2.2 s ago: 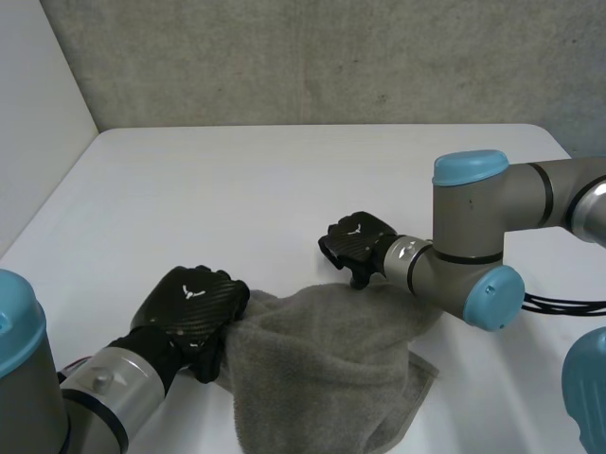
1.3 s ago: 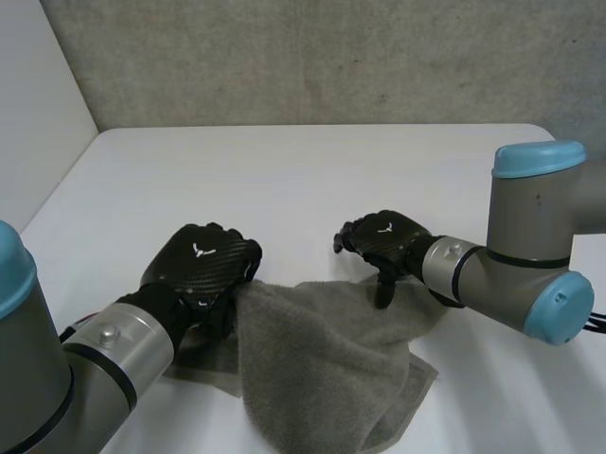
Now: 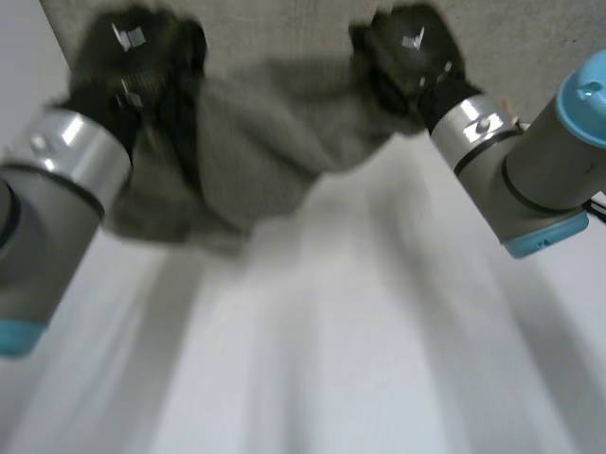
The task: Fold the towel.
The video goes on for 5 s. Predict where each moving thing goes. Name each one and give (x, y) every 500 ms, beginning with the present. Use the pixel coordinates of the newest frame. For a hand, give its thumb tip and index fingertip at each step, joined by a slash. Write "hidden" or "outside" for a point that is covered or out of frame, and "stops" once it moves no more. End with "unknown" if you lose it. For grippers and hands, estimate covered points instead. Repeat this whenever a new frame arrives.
grey towel: (260, 147) (289, 282) (277, 302) (276, 281) (293, 199) (304, 187) (305, 226) (303, 251) (309, 251) (318, 255) (319, 257)
left black-gloved robot hand: (187, 137)/(197, 76) (234, 330)/(253, 288) (232, 303)/(258, 242) (225, 252)/(250, 186) (212, 162)/(225, 115) (210, 187)/(220, 150) (203, 256)/(217, 219) (187, 290)/(205, 250) (175, 295)/(193, 254) (171, 289)/(189, 249) (178, 275)/(196, 234)
right black-gloved robot hand: (388, 107)/(360, 62) (354, 253)/(326, 226) (372, 293)/(338, 263) (391, 279)/(355, 246) (409, 186)/(381, 146) (398, 191)/(369, 154) (394, 254)/(359, 210) (406, 295)/(370, 242) (433, 287)/(407, 247) (466, 273)/(445, 235) (460, 320)/(428, 262)

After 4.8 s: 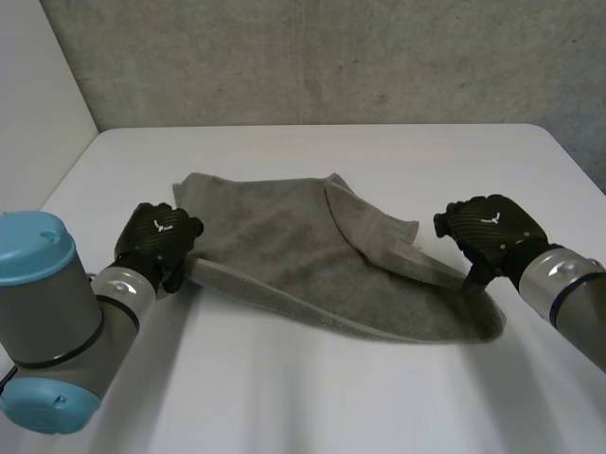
grey towel: (320, 258) (317, 256) (314, 253) (313, 253) (313, 242) (314, 224) (336, 183) (325, 131) (303, 183) (308, 212) (306, 214)
left black-gloved robot hand: (174, 287)/(193, 245) (184, 257)/(200, 218) (182, 246)/(195, 211) (179, 245)/(192, 211) (176, 236)/(187, 202) (172, 221)/(181, 187) (138, 165)/(147, 122) (159, 66)/(170, 26) (158, 215)/(170, 180) (151, 233)/(166, 197) (144, 232)/(159, 195)
right black-gloved robot hand: (469, 290)/(440, 234) (448, 363)/(410, 305) (443, 327)/(418, 286) (441, 340)/(416, 300) (448, 304)/(424, 268) (462, 236)/(438, 205) (505, 115)/(484, 89) (502, 36)/(483, 5) (449, 213)/(424, 184) (454, 272)/(434, 241) (477, 260)/(459, 229)

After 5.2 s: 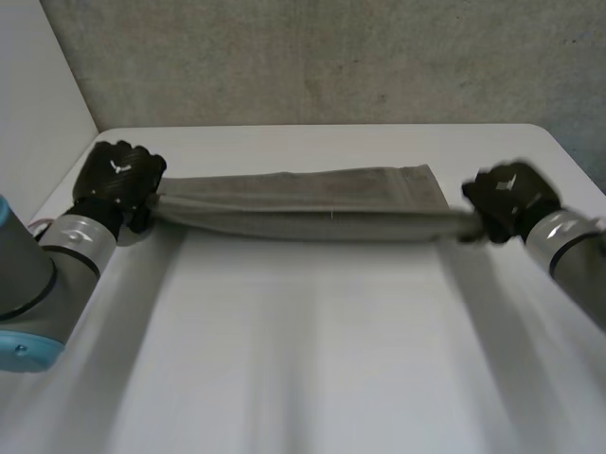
grey towel: (303, 207) (308, 222) (319, 238) (321, 265) (325, 256) (317, 253) (317, 253) (357, 256) (395, 264) (357, 268) (355, 268)
left black-gloved robot hand: (140, 227)/(155, 189) (127, 253)/(144, 215) (106, 243)/(127, 201) (169, 235)/(189, 203) (178, 215)/(204, 160) (145, 236)/(178, 165) (136, 268)/(160, 222) (131, 275)/(157, 228) (137, 256)/(161, 199) (181, 227)/(198, 172) (259, 273)/(288, 218)
right black-gloved robot hand: (491, 236)/(473, 206) (504, 247)/(479, 222) (551, 219)/(515, 184) (497, 233)/(471, 203) (493, 226)/(462, 175) (505, 236)/(470, 165) (505, 301)/(474, 254) (507, 283)/(488, 261) outside (330, 243)/(295, 202) (408, 298)/(372, 245)

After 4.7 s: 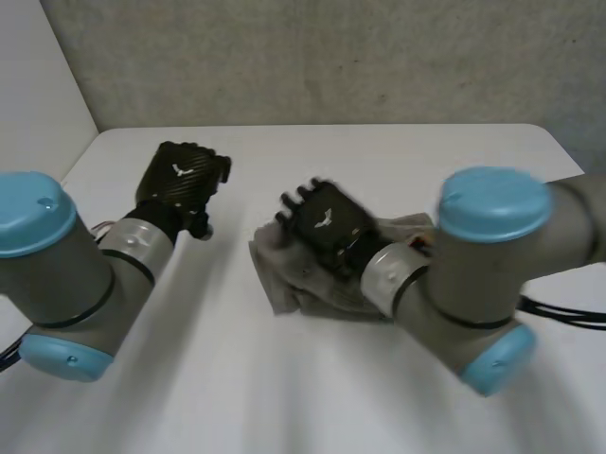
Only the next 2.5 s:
grey towel: (352, 268) (357, 268) (352, 267) (327, 268) (319, 271) (322, 274)
left black-gloved robot hand: (205, 234)/(224, 180) (295, 299)/(330, 244) (282, 351)/(315, 305) (207, 277)/(224, 226) (214, 248)/(227, 190) (272, 281)/(290, 228)
right black-gloved robot hand: (327, 263)/(281, 219) (462, 322)/(432, 262) (456, 301)/(438, 273) (335, 299)/(314, 271) (327, 290)/(285, 240) (377, 292)/(334, 223)

